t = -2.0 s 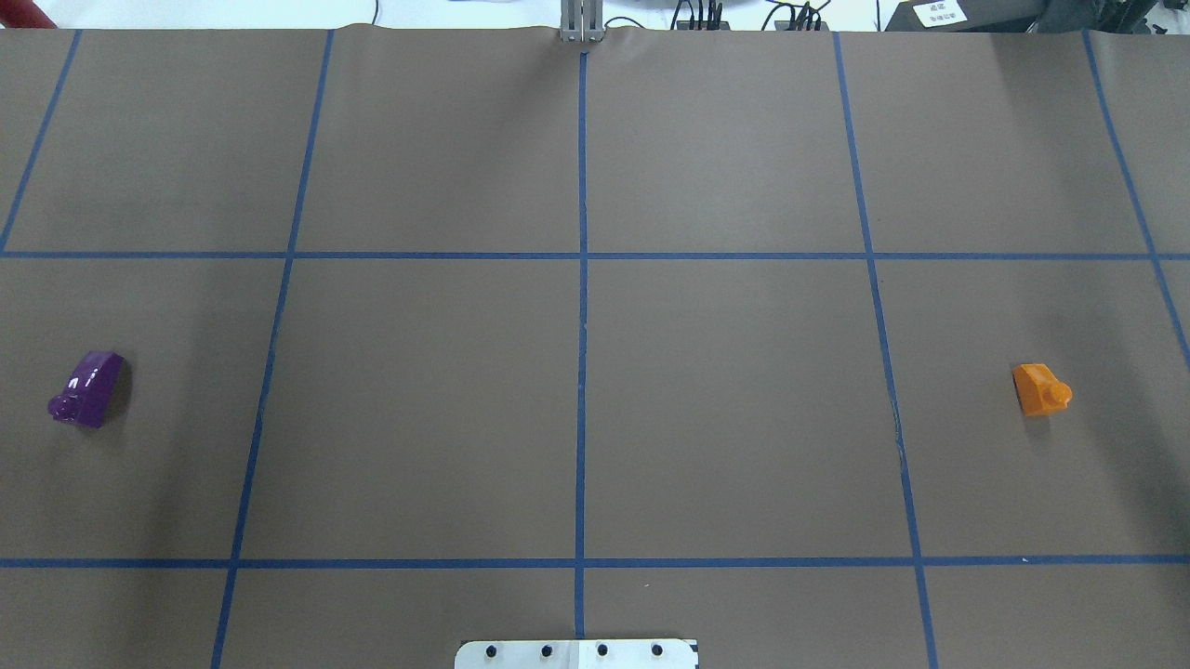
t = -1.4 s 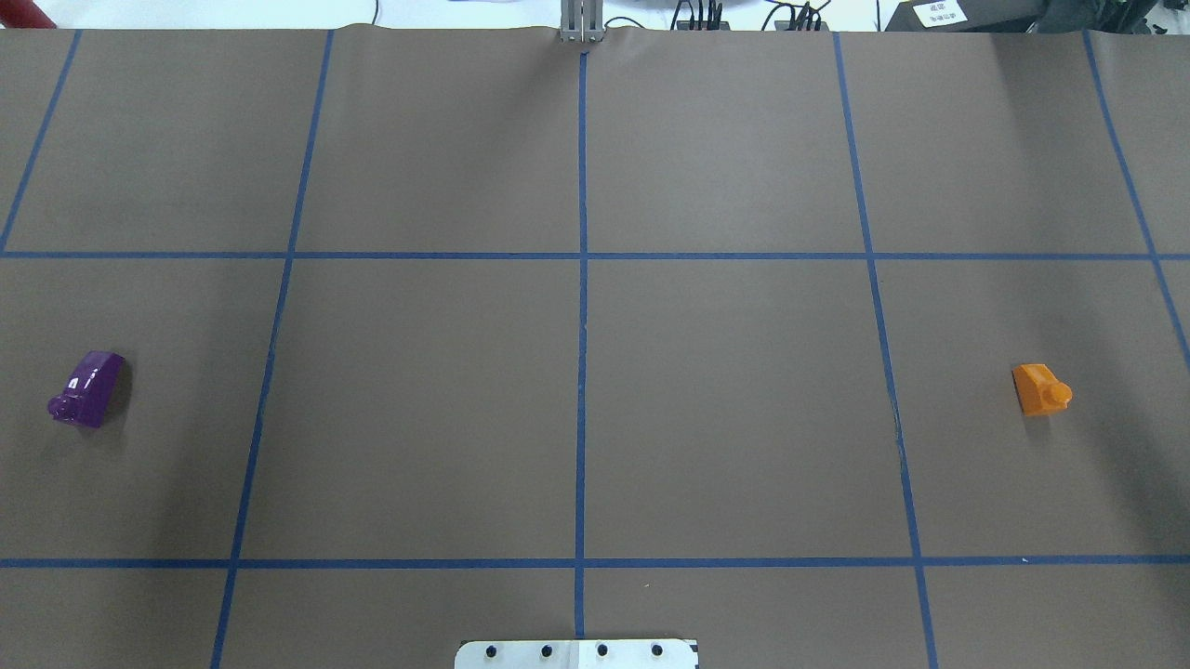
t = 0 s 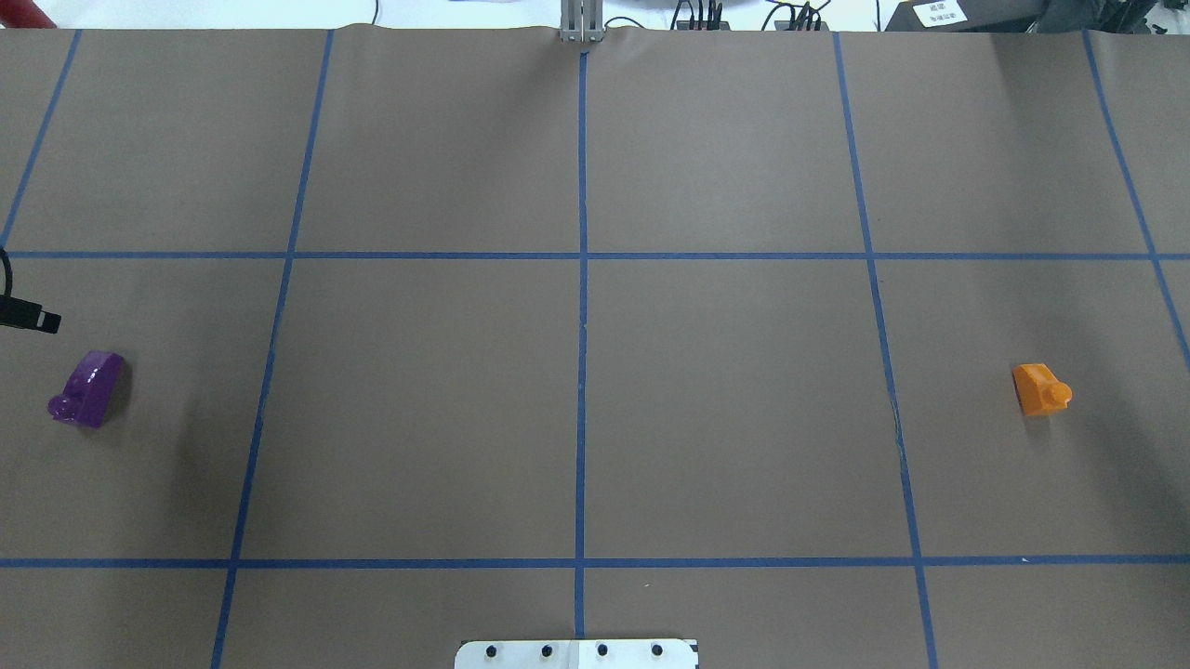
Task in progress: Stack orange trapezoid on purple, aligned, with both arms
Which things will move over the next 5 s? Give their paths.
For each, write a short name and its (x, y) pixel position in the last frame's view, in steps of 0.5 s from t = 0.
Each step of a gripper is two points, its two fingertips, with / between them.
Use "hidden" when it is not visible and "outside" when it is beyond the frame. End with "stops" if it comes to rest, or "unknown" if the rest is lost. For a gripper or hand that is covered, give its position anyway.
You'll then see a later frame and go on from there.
purple trapezoid block: (87, 388) (87, 388) (87, 388) (91, 380) (100, 368) (290, 357) (463, 361) (571, 359) (595, 352) (590, 348) (585, 349)
robot's left gripper: outside/(59, 326) (36, 354)/(99, 367) (62, 376)/(107, 387) (76, 386)/(100, 392) (96, 366)/(124, 372) (259, 340)/(288, 344) (472, 360)/(500, 360) (565, 361)/(591, 360) (586, 351)/(612, 351) (578, 348)/(603, 348) (574, 348)/(599, 350)

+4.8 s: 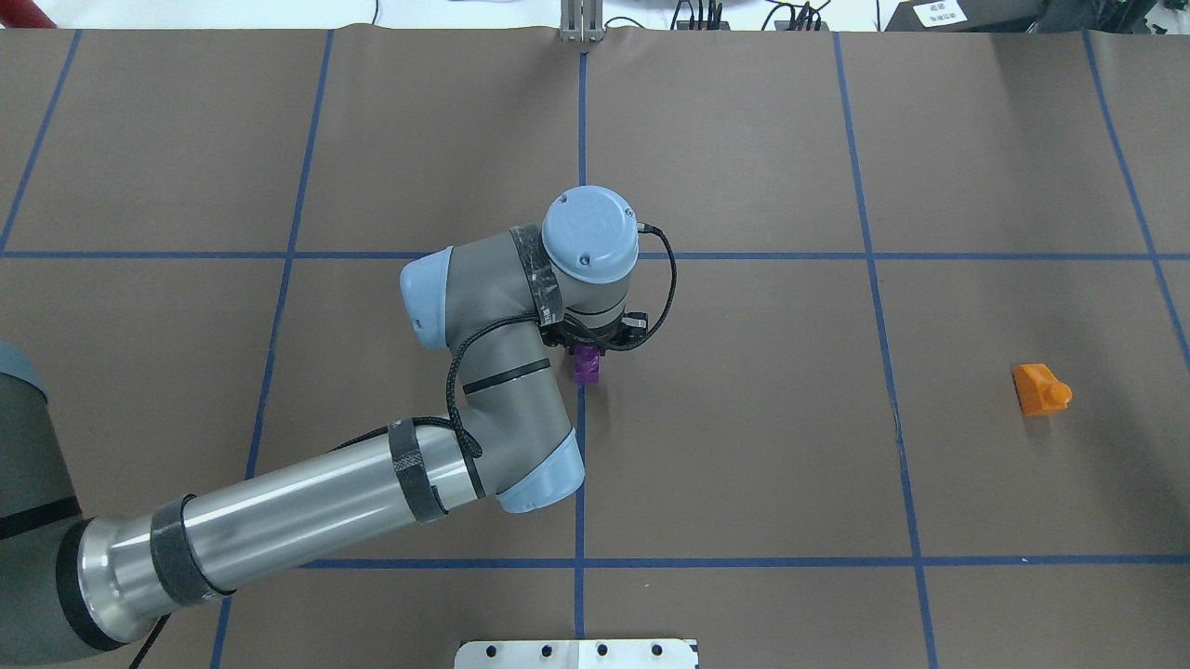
orange trapezoid block: (1041, 390) (1041, 390) (1041, 390) (1041, 390) (1041, 390) (1041, 390) (1041, 390) (1041, 390) (1040, 390) (1004, 367) (902, 325)
robot's left gripper: (575, 348)/(600, 349) (571, 350)/(596, 351) (568, 352)/(594, 354) (549, 344)/(615, 349) (454, 317)/(524, 330) (278, 289)/(347, 312) (256, 285)/(325, 310) stops
robot's right gripper: outside outside outside outside (1128, 262)/outside (1039, 312)/(1103, 307) (1012, 365)/(1076, 360) (1017, 394)/(1073, 388) (1028, 400)/(1053, 397) (1007, 387)/(1030, 384) (896, 325)/(919, 324)

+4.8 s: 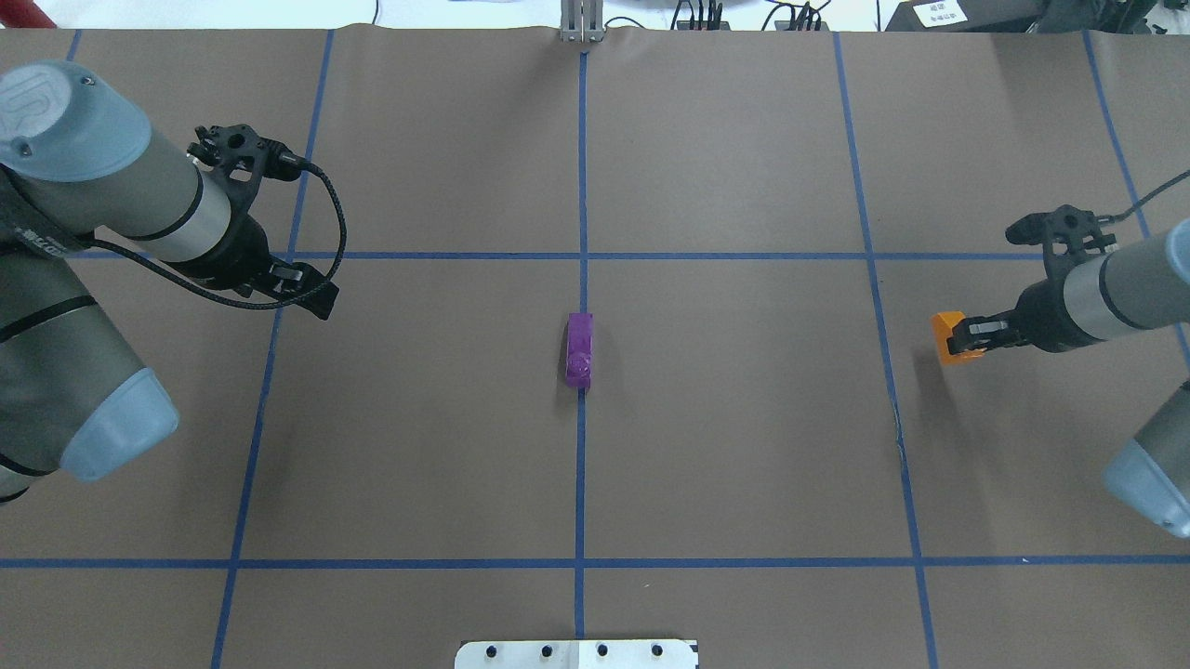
orange trapezoid block: (959, 336) (797, 312) (642, 337) (586, 344) stops
robot's left gripper: (257, 289)/(327, 311) (254, 291)/(325, 312) (255, 293)/(325, 314) (256, 294)/(327, 314) (256, 294)/(327, 314) (256, 294)/(327, 314) (256, 295)/(326, 314) (256, 295)/(326, 314) (256, 295)/(327, 315) (257, 295)/(328, 314) (233, 295)/(305, 313)
robot's right gripper: (944, 347)/(967, 345) (777, 319)/(802, 320) (611, 346)/(638, 348) (568, 350)/(596, 352) (567, 347)/(594, 349) (565, 351)/(591, 353) (567, 358)/(593, 359) (566, 369)/(592, 369) (557, 368)/(600, 367) (551, 326)/(623, 328) (645, 242)/(722, 240)

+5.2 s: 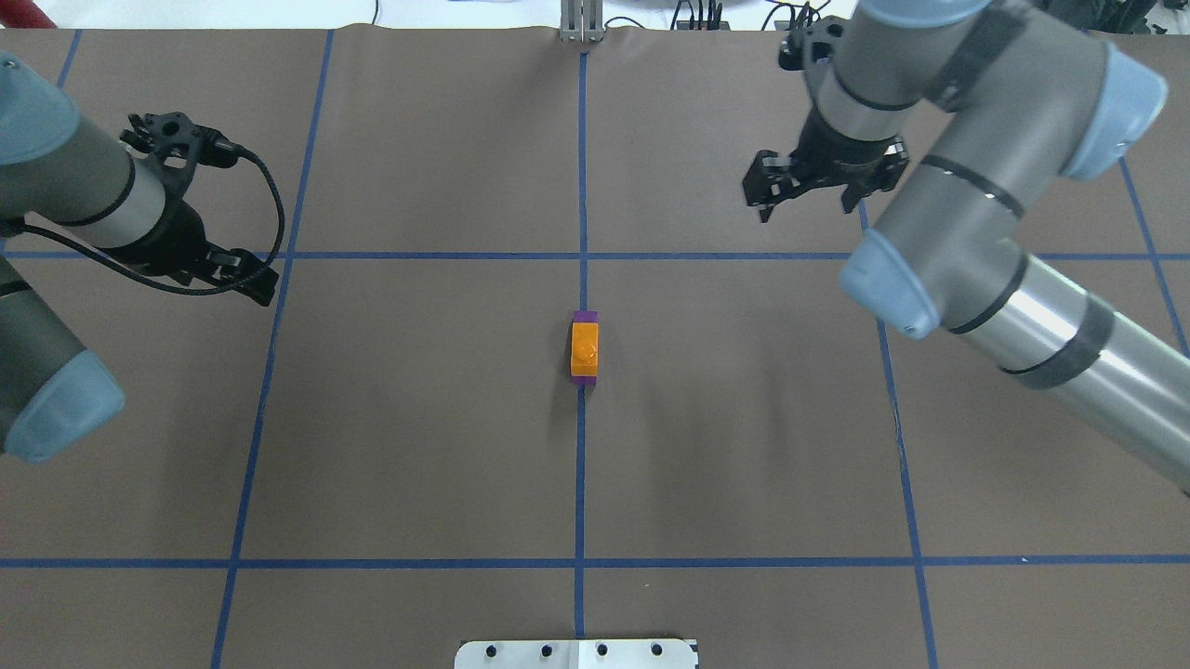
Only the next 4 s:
robot's left gripper: (198, 279)/(270, 299) (44, 240)/(113, 270) outside outside outside outside stops
robot's right gripper: (757, 218)/(833, 210) (1058, 208)/(1125, 183) outside outside outside outside outside outside outside

